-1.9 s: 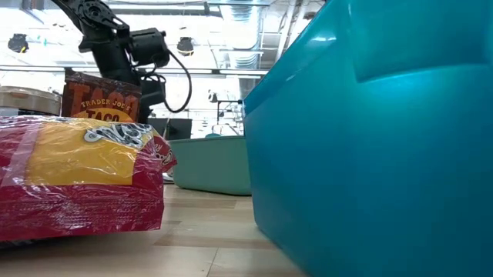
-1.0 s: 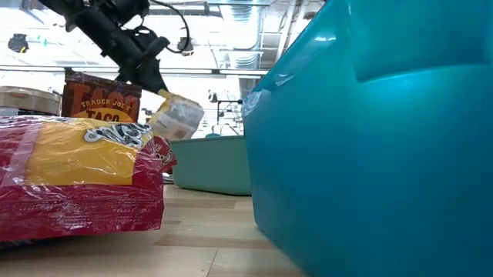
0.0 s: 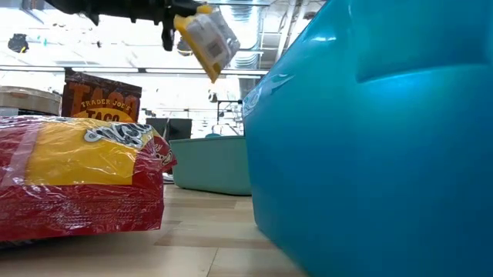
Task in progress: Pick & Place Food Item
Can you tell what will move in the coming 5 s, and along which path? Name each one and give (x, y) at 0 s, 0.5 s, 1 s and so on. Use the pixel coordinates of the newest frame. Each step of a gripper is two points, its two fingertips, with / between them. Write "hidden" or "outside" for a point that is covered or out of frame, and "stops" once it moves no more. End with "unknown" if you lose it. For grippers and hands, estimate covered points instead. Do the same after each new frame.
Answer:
yellow and clear snack bag: (208, 42) (234, 38) (259, 35) (267, 33) (268, 30) (268, 28) (268, 27) (269, 26) (270, 25) (274, 31) (290, 48)
robot's left gripper: (210, 10)/(210, 10) (242, 13)/(242, 13) (259, 9)/(259, 9) (266, 0)/(266, 0) outside outside outside outside outside (266, 2)/outside (262, 17)/(260, 2)
robot's right gripper: (319, 47)/(319, 47) (327, 36)/(327, 36) (329, 34)/(329, 34) (319, 35)/(319, 35) (321, 11)/(311, 25) (308, 14)/(293, 38) (310, 11)/(291, 37) (304, 20)/(296, 32) (300, 25)/(300, 26) (300, 30)/(300, 30) (308, 36)/(308, 36)

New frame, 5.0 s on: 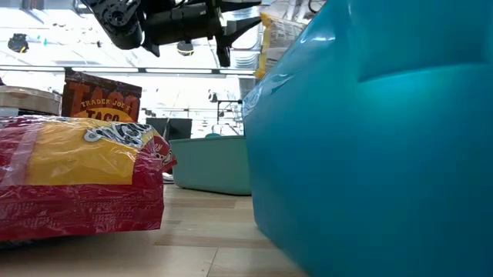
yellow and clear snack bag: (290, 48) (291, 71) (291, 100) hidden hidden hidden hidden hidden hidden hidden hidden
robot's left gripper: (262, 17)/(260, 2) (257, 25)/(257, 13) stops
robot's right gripper: (308, 36)/(308, 36) (304, 52)/(304, 52) (298, 78)/(298, 78) (295, 85)/(295, 85) (291, 79)/(291, 79) (281, 99)/(281, 99) (290, 114)/(290, 114) (296, 123)/(296, 123) (300, 127)/(300, 127) (305, 130)/(305, 130) (305, 130)/(304, 129)

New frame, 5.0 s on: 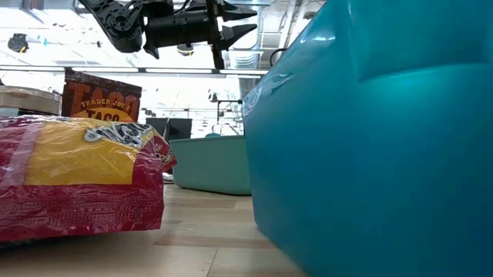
robot's left gripper: (256, 24)/(256, 13) (256, 24)/(256, 13) (256, 24)/(256, 13) (256, 24)/(256, 13) (257, 25)/(257, 14) (255, 21)/(255, 10) (253, 7)/outside (241, 27)/(243, 18) (194, 48)/(198, 40) (160, 61)/(164, 50) (177, 32)/(183, 18)
robot's right gripper: (305, 130)/(304, 129) (307, 131)/(304, 130) (302, 94)/(301, 94) (313, 62)/(312, 65) (320, 49)/(320, 50) (318, 35)/(318, 35) (302, 14)/(302, 14) (296, 31)/(296, 31) (297, 37)/(297, 37) (302, 45)/(302, 45) (307, 51)/(307, 51)

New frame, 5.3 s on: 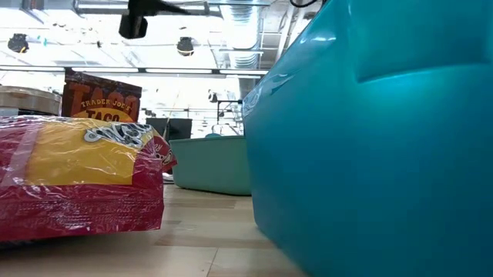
robot's left gripper: (192, 12)/outside (203, 5)/outside (160, 24)/(163, 16) (106, 24)/(106, 24) (66, 53)/(66, 53) (55, 60)/(55, 60) (52, 66)/(52, 66) (49, 60)/(49, 60) (53, 60)/(52, 59) (64, 79)/(43, 60) (51, 86)/(9, 50)
robot's right gripper: (313, 56)/(313, 56) (313, 56)/(313, 56) (313, 55)/(313, 55) (311, 56)/(311, 56) (312, 55)/(312, 55) (321, 54)/(321, 54) (334, 27)/(334, 27) stops

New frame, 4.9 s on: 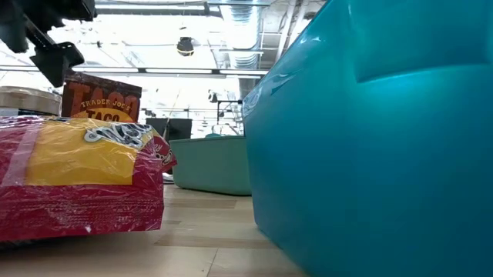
jar with tan lid: (23, 138) (23, 138) (23, 138) (29, 138) (34, 137) (54, 137) hidden hidden hidden hidden hidden
robot's left gripper: (57, 85)/(18, 51) (21, 95)/outside (19, 116)/outside (5, 135)/outside (22, 145)/outside (68, 145)/(35, 122) (89, 137)/(51, 123) (101, 138)/(66, 129) (106, 154)/(72, 149) (109, 160)/(74, 156) (106, 161)/(77, 155)

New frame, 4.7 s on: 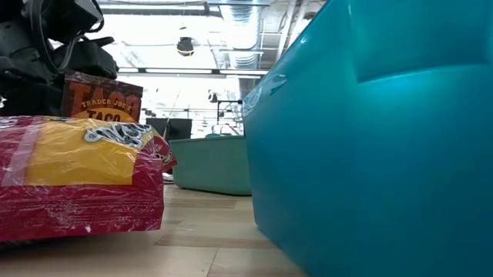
brown taco seasoning packet: (100, 120) (100, 120) (102, 120) (111, 119) stops
robot's left gripper: (108, 160)/(74, 156) (106, 161)/(76, 155) (112, 158)/(80, 152) (104, 154)/(67, 139) (106, 152)/(70, 136) (107, 151)/(71, 135) (114, 139)/(80, 118) (120, 136)/(87, 121) (118, 142)/(84, 132) (110, 156)/(73, 151) (111, 158)/(74, 157)

